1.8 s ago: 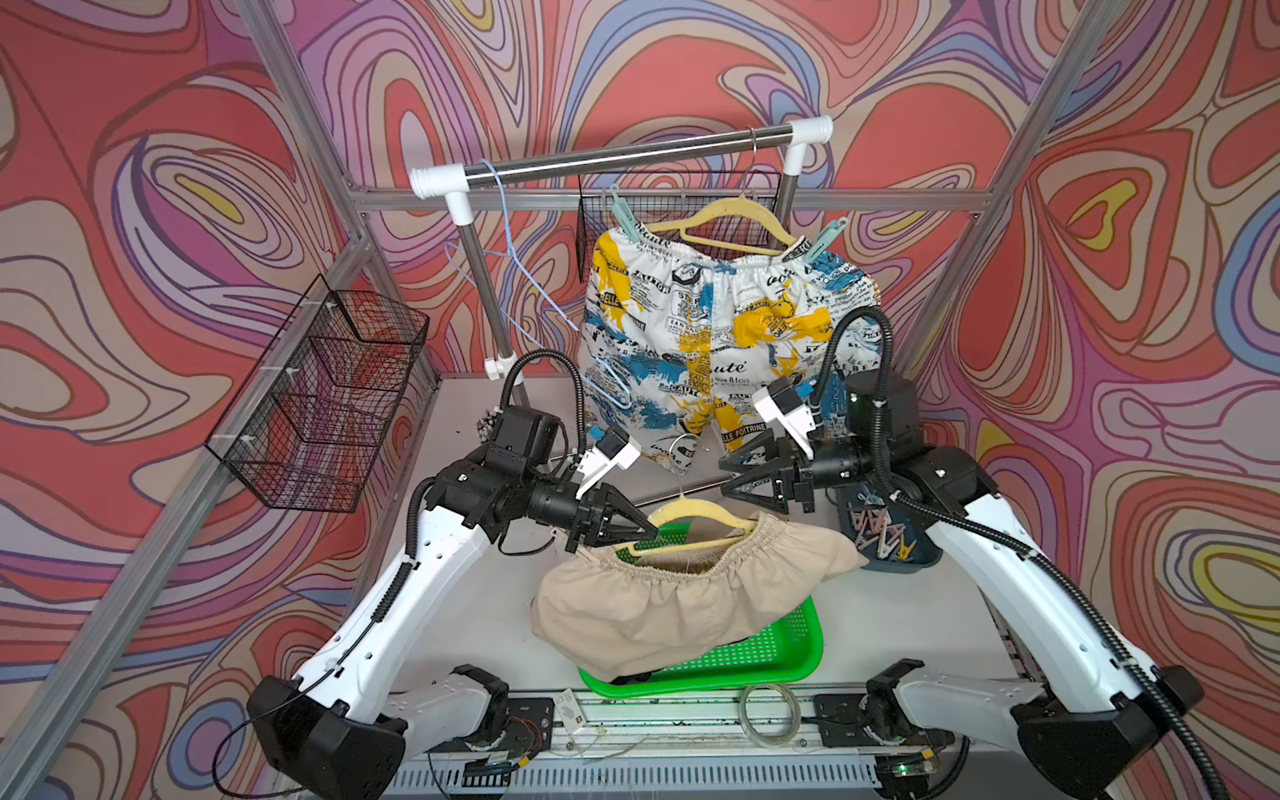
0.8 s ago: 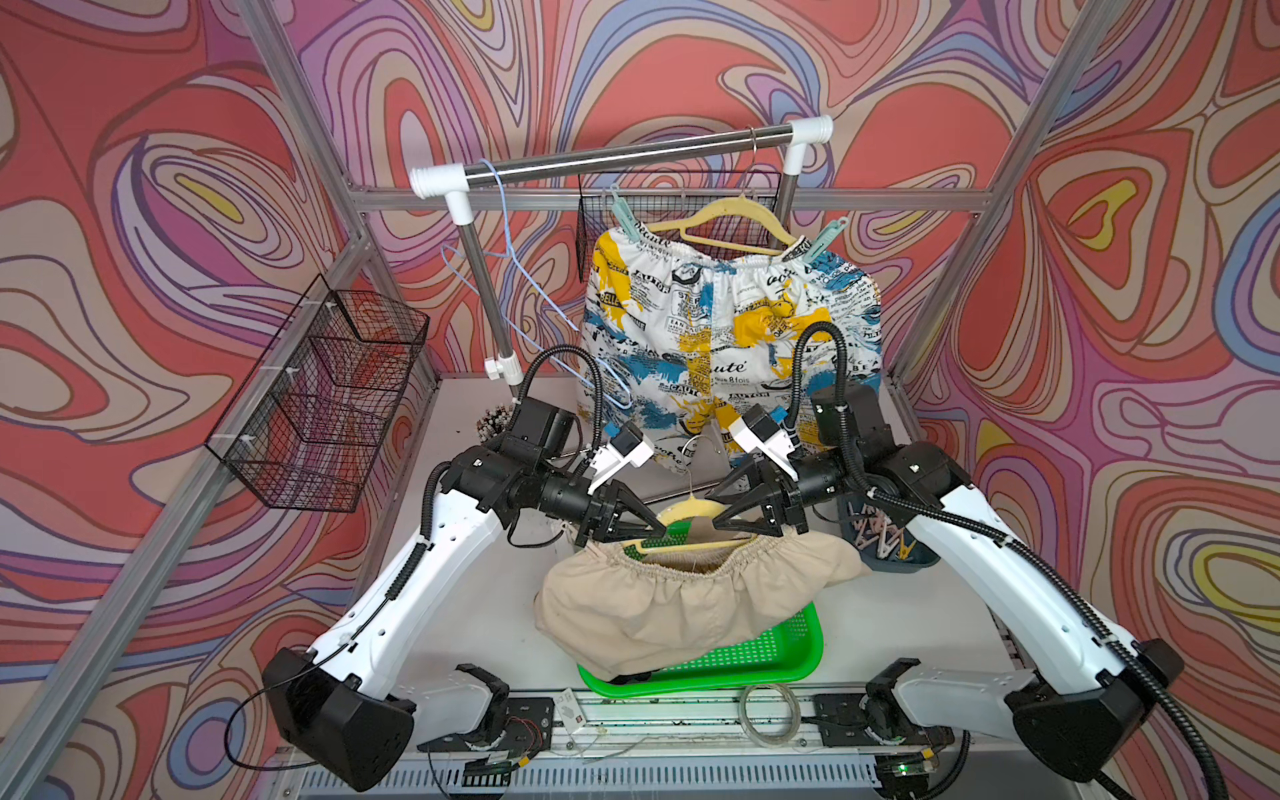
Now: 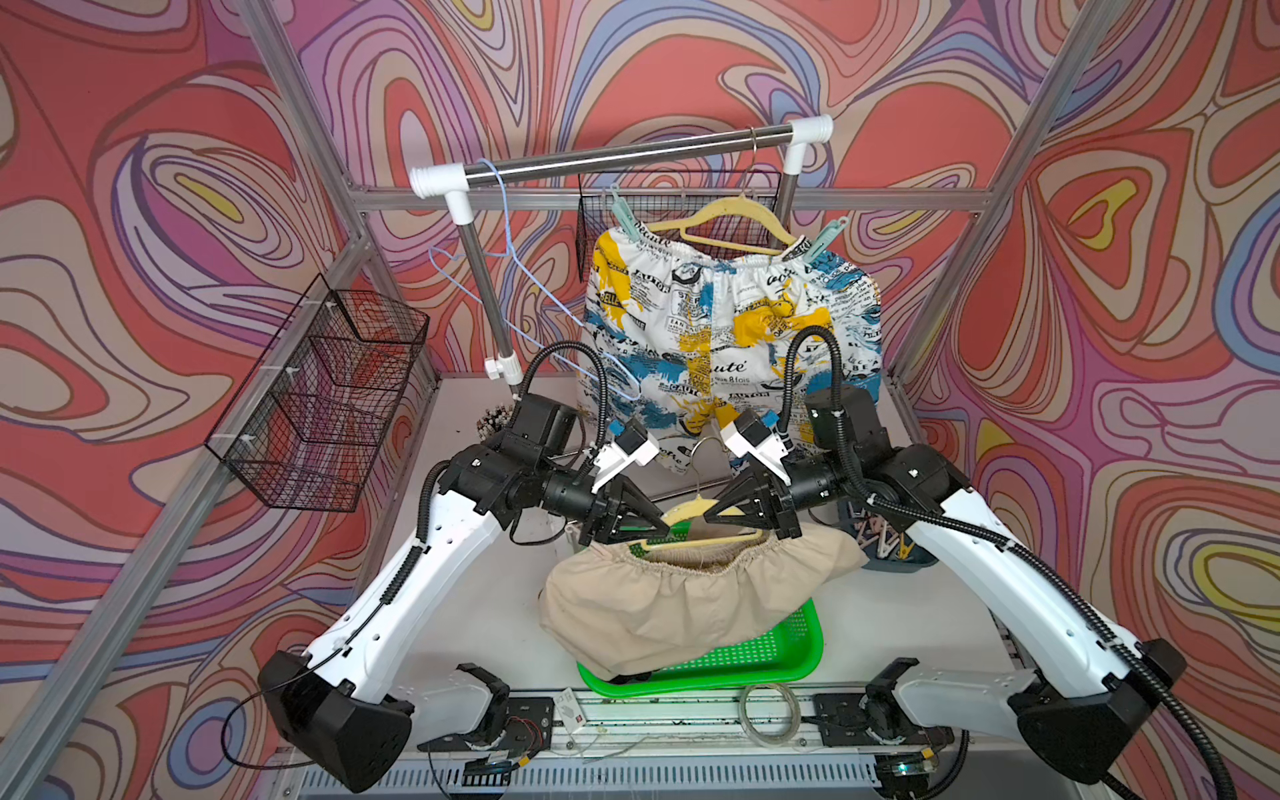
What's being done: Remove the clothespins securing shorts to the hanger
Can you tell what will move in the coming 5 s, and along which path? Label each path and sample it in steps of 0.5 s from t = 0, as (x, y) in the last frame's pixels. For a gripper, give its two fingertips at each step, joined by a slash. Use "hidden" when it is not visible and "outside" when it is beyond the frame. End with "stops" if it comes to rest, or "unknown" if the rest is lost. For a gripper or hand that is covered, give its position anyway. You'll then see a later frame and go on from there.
yellow plastic hanger: (700, 530) (708, 532) (714, 534) (722, 516) (718, 510) (714, 506) (716, 507) (720, 511) (724, 520) (729, 528) (729, 536)
pink clothespin: hidden (596, 548) (596, 540) (614, 518) (608, 512) (604, 504) (604, 503) (604, 497) (604, 485) (604, 472) (626, 449)
robot's left gripper: (666, 523)/(666, 532) (639, 480)/(646, 506) (587, 441)/(597, 458) (591, 460)/(593, 486) (601, 478)/(599, 507) (613, 496)/(612, 518) (613, 497)/(612, 511) (612, 495)/(612, 504) (612, 490)/(611, 496) (608, 472)/(608, 477) (647, 439)/(648, 443)
robot's right gripper: (706, 516)/(706, 515) (715, 522)/(715, 521) (724, 524)/(724, 524) (734, 507)/(734, 506) (729, 500)/(729, 499) (725, 494)/(725, 493) (730, 496)/(730, 496) (730, 497)/(730, 497) (730, 499)/(730, 499) (743, 513)/(743, 513) (749, 526)/(749, 526)

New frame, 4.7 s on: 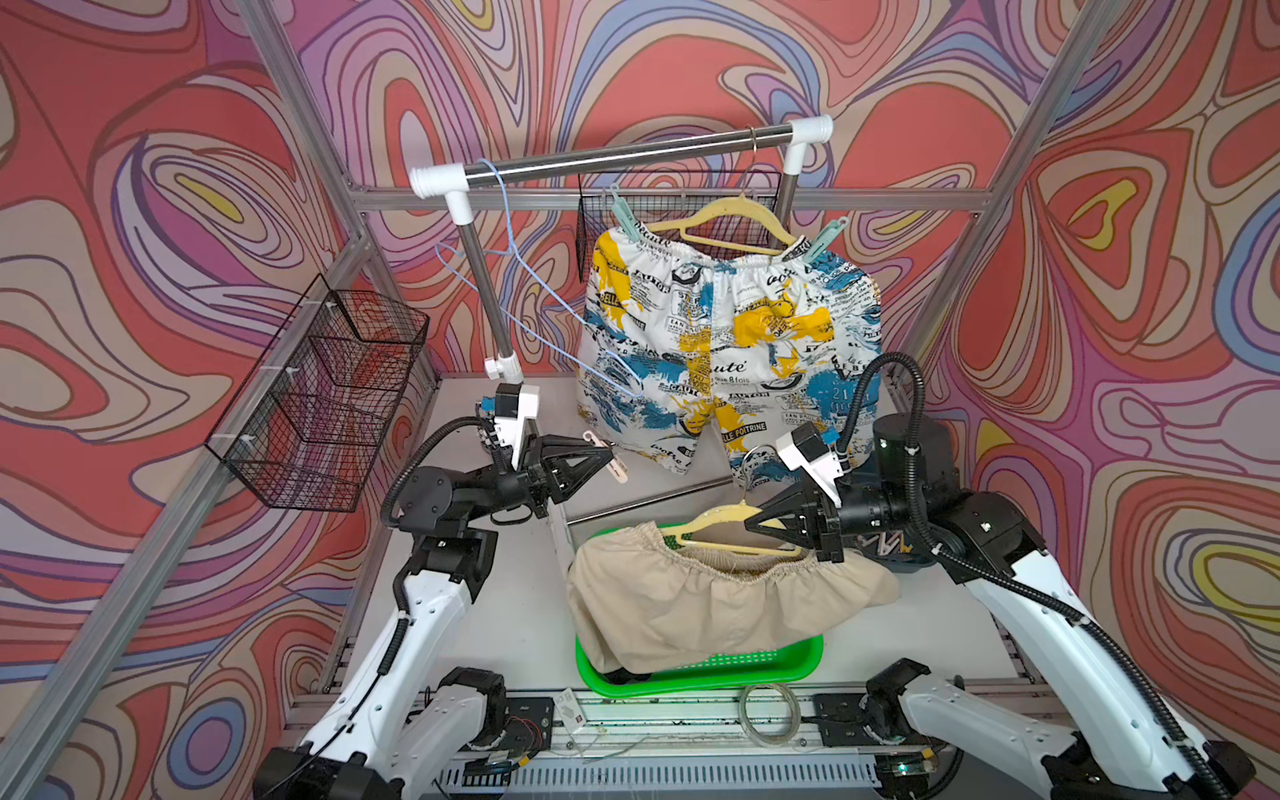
pink clothespin: (606, 458) (639, 444) (660, 442) (674, 449) (688, 455) (708, 459) (722, 458) stops
robot's left gripper: (610, 449)/(611, 453) (654, 434)/(655, 437) (649, 429)/(650, 433) (657, 438)/(657, 443) (691, 447)/(691, 452) (715, 452)/(715, 457) (730, 449)/(729, 453) (734, 453)/(734, 457) stops
robot's right gripper: (746, 522)/(746, 522) (742, 527)/(742, 527) (717, 519)/(717, 519) (717, 523)/(732, 518) (747, 473)/(763, 464) (736, 485)/(741, 471) (731, 487)/(733, 472) (726, 483)/(731, 470) (725, 478)/(726, 471) stops

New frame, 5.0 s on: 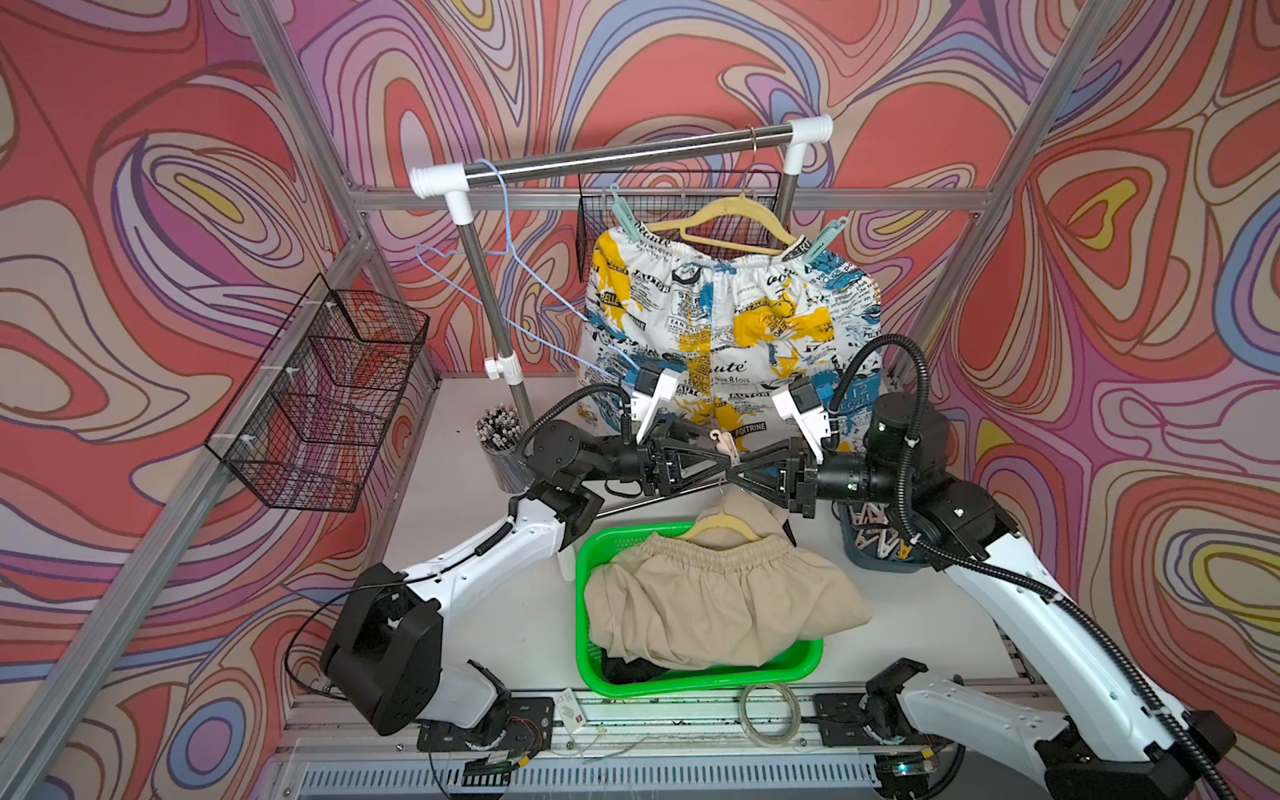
pink clothespin: (726, 452) (756, 438) (812, 442) (876, 516) (874, 532) (874, 528) hidden hidden hidden hidden hidden
robot's left gripper: (734, 446)/(729, 464) (715, 445)/(709, 475) (689, 445)/(686, 476) (680, 462)/(678, 494) (677, 467)/(676, 498) (677, 469)/(679, 497) (678, 459)/(683, 486) stops
robot's right gripper: (728, 471)/(729, 467) (756, 459)/(759, 455) (809, 463)/(816, 462) (872, 517)/(879, 520) (866, 524)/(878, 531) (867, 491)/(889, 505) (808, 468)/(825, 471) (747, 522)/(765, 520) (738, 523)/(753, 520) (730, 529)/(736, 527) (718, 540)/(718, 540)

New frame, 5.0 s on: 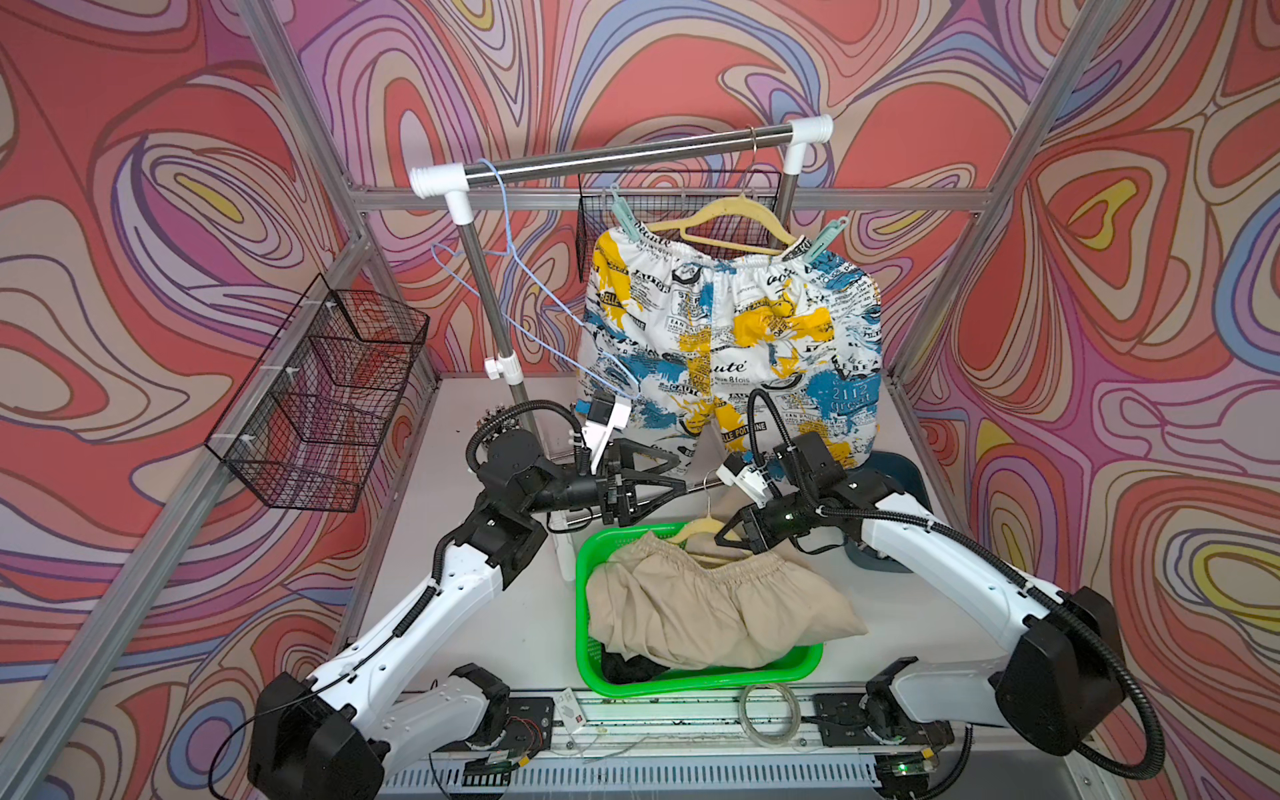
beige shorts: (718, 600) (710, 588) (704, 586) (702, 591) (700, 591) (694, 580) (681, 568) stops
yellow plastic hanger: (706, 546) (702, 510) (702, 514) (703, 519) (706, 518) (705, 503) (697, 484) (695, 484) (693, 484) (692, 484) (681, 492)
robot's left gripper: (677, 461)/(683, 486) (674, 473)/(683, 503) (686, 469)/(693, 491) (708, 495)/(709, 504) (707, 505)/(707, 506) (698, 482)/(699, 484) (680, 464)/(681, 466) (681, 466)/(682, 468) (683, 467)/(684, 469) (681, 467)/(683, 468) (668, 475)/(670, 477)
robot's right gripper: (718, 540)/(718, 540) (721, 503)/(721, 503) (722, 510)/(722, 510) (721, 512)/(721, 512) (722, 517)/(722, 515) (755, 476)/(780, 463) (762, 461)/(794, 460) (738, 465)/(764, 463) (733, 466)/(754, 465) (746, 471)/(746, 471) (772, 465)/(772, 465)

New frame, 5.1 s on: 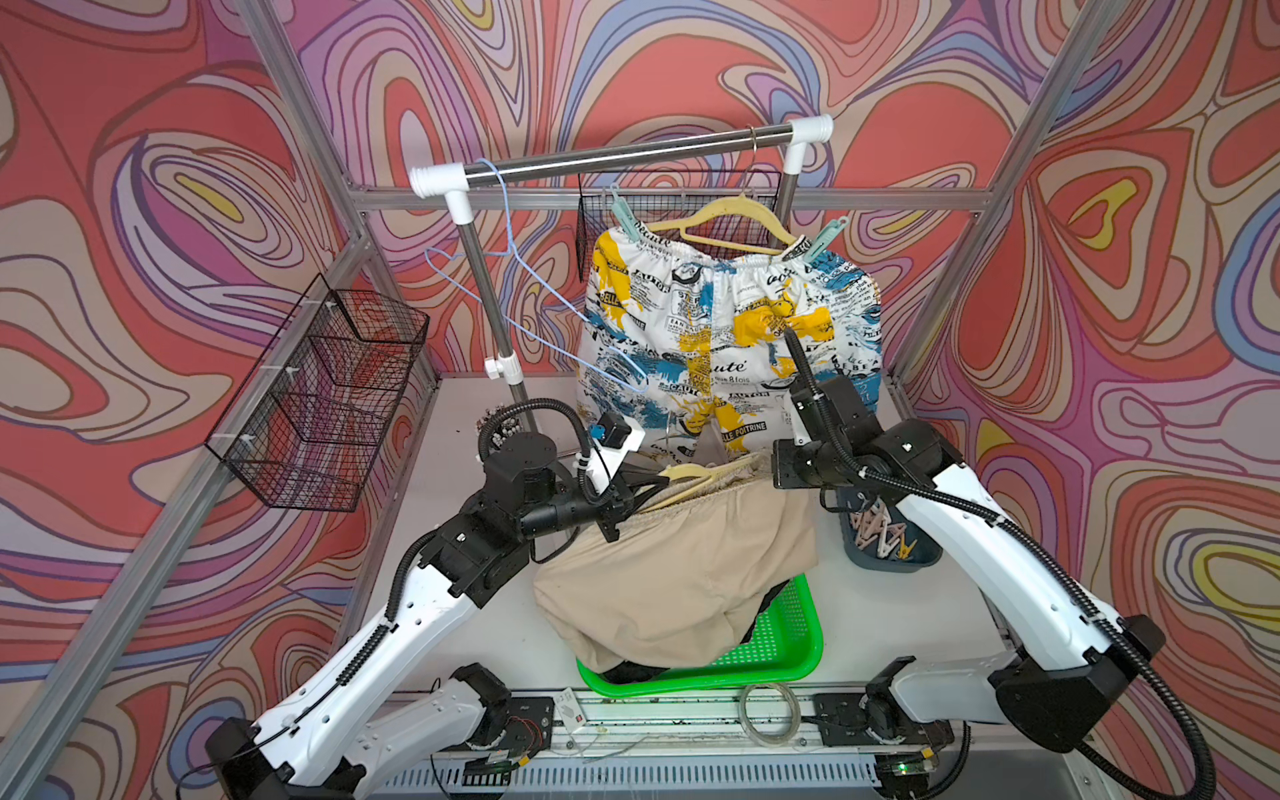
beige shorts: (676, 566) (670, 566) (678, 575) (679, 572) (672, 572) (665, 574) (655, 591) (684, 578) stops
yellow plastic hanger: (678, 494) (670, 502) (692, 469) (699, 405) (692, 359) (697, 350) (707, 302) (668, 294) (653, 328) (644, 338) (641, 347)
robot's left gripper: (664, 478)/(666, 480) (655, 488)/(656, 490) (653, 471)/(654, 473) (666, 409)/(668, 410) (618, 364)/(621, 366) (643, 355)/(646, 357) (654, 321)/(656, 323) (602, 333)/(604, 335) (593, 354)/(596, 356) stops
robot's right gripper: (781, 465)/(781, 465) (791, 474)/(791, 474) (781, 483)/(781, 483) (730, 514)/(730, 514) (733, 516)/(733, 516) (699, 543)/(699, 543) (700, 571)/(700, 571) (776, 514)/(776, 514) (732, 545)/(732, 545) (696, 548)/(721, 541) (774, 519)/(800, 518)

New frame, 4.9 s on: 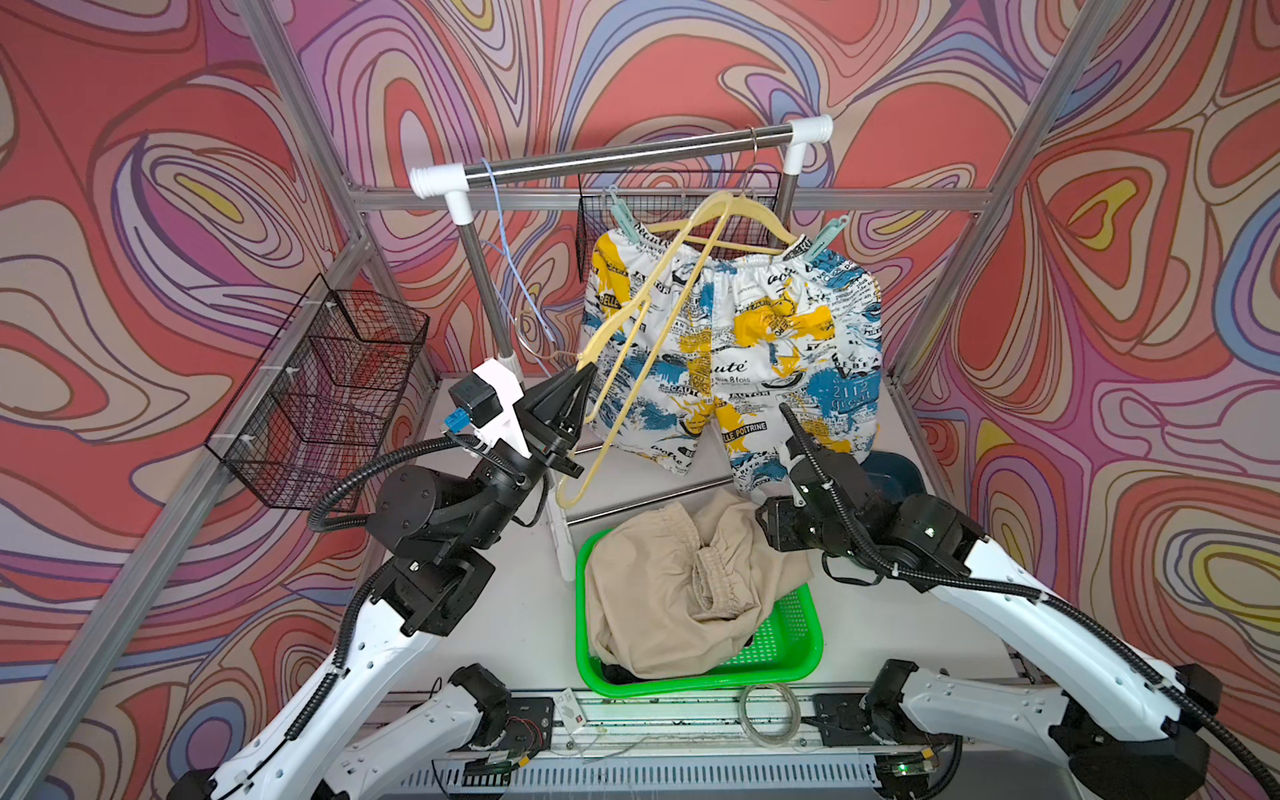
yellow plastic hanger: (642, 342) (638, 366) (598, 388) (604, 394) (614, 410) (600, 342) (558, 338) (558, 326) (572, 286) (576, 271) (588, 265)
patterned shorts on yellow hanger: (730, 350) (730, 350) (730, 350) (730, 350) (730, 350) (730, 350) (730, 350) (734, 354) (734, 358) (734, 353) (762, 357)
light blue wire hanger: (524, 296) (520, 298) (510, 296) (510, 294) (510, 294) (510, 284) (500, 276) (500, 276) hidden hidden hidden
robot's left gripper: (588, 362)/(591, 364) (593, 371)/(596, 373) (567, 369)/(570, 370) (582, 367)/(586, 368) (602, 385)/(605, 387) (589, 307)/(592, 309) (550, 291)/(554, 292) (552, 273)/(555, 274) (565, 239)/(569, 240) (554, 220)/(557, 221) (575, 224)/(577, 225)
robot's right gripper: (758, 514)/(784, 512) (764, 528)/(766, 528) (701, 584)/(701, 584) (690, 561)/(703, 557) (707, 523)/(734, 512) (717, 520)/(746, 510) stops

